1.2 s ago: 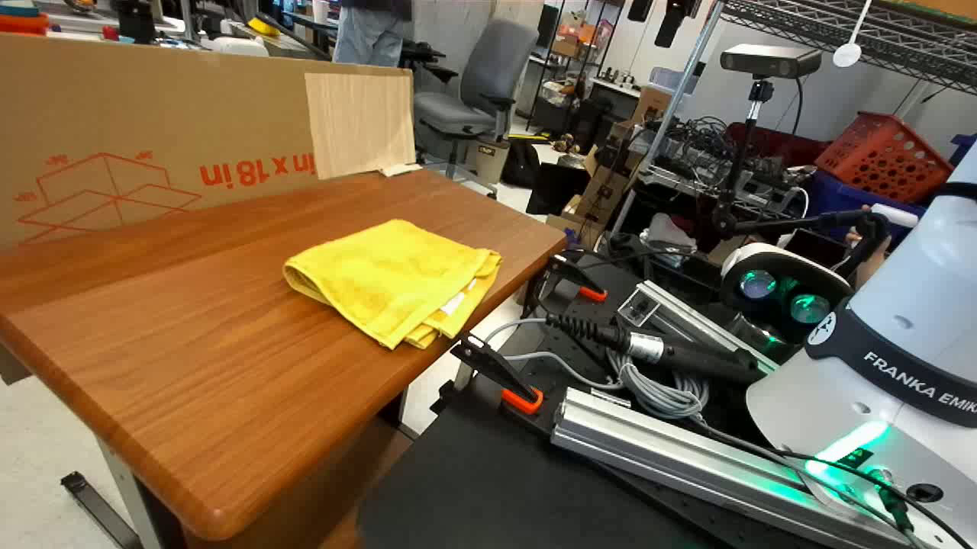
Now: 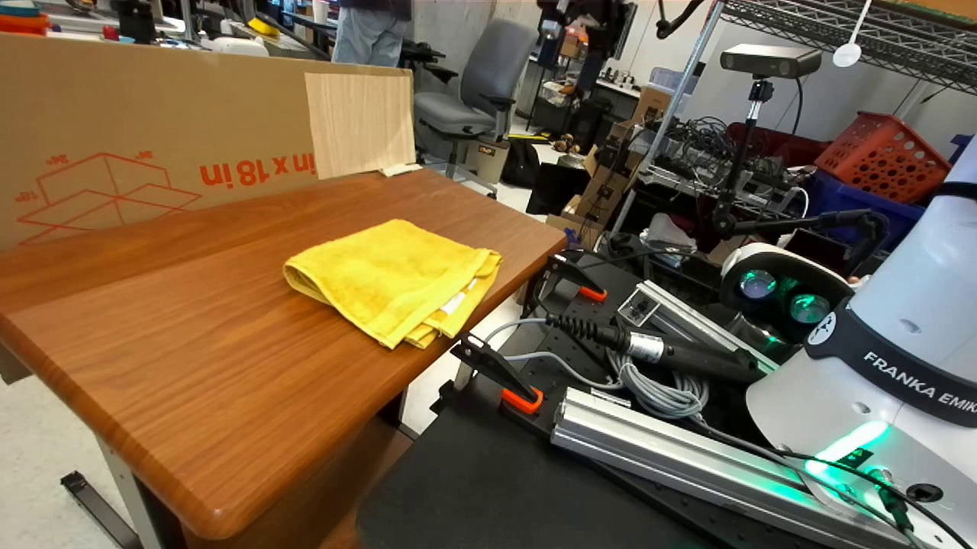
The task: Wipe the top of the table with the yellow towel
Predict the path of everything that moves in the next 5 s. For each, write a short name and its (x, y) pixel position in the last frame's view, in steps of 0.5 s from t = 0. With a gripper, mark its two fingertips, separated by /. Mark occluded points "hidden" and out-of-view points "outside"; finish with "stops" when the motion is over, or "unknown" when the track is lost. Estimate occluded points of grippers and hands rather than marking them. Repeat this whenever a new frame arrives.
yellow towel: (397, 281) (397, 281) (397, 281) (397, 281) (397, 281) (412, 279) (430, 269) (452, 235) (468, 211) (454, 223) (403, 247)
gripper: (583, 90)/(547, 70) (535, 151)/(494, 147) (525, 142)/(479, 129) (465, 190)/(399, 184) (449, 257)/(389, 274) (445, 262)/(386, 279) (479, 277)/(427, 299) (490, 224)/(439, 233) (520, 203)/(473, 204) (506, 217)/(458, 222) (443, 239)/(383, 248)

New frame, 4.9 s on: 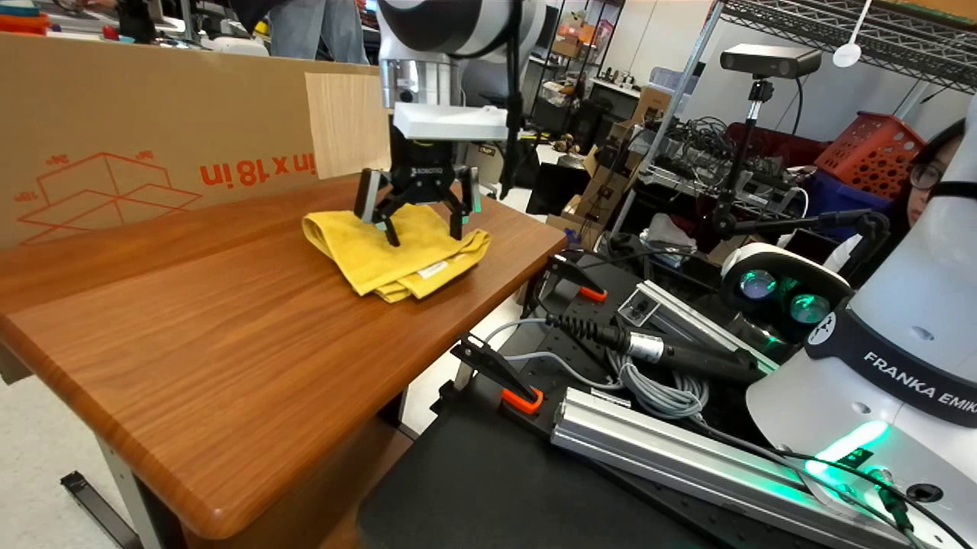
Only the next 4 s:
yellow towel: (398, 249) (429, 236) (459, 222) (479, 223) (426, 289) (317, 317) (239, 268) (320, 221) (417, 217)
gripper: (453, 241)/(395, 251) (410, 219)/(351, 222) (470, 208)/(417, 211) (528, 229)/(478, 237) (486, 274)/(430, 302) (385, 297)/(319, 349) (306, 246)/(227, 276) (388, 207)/(330, 229) (476, 199)/(425, 219)

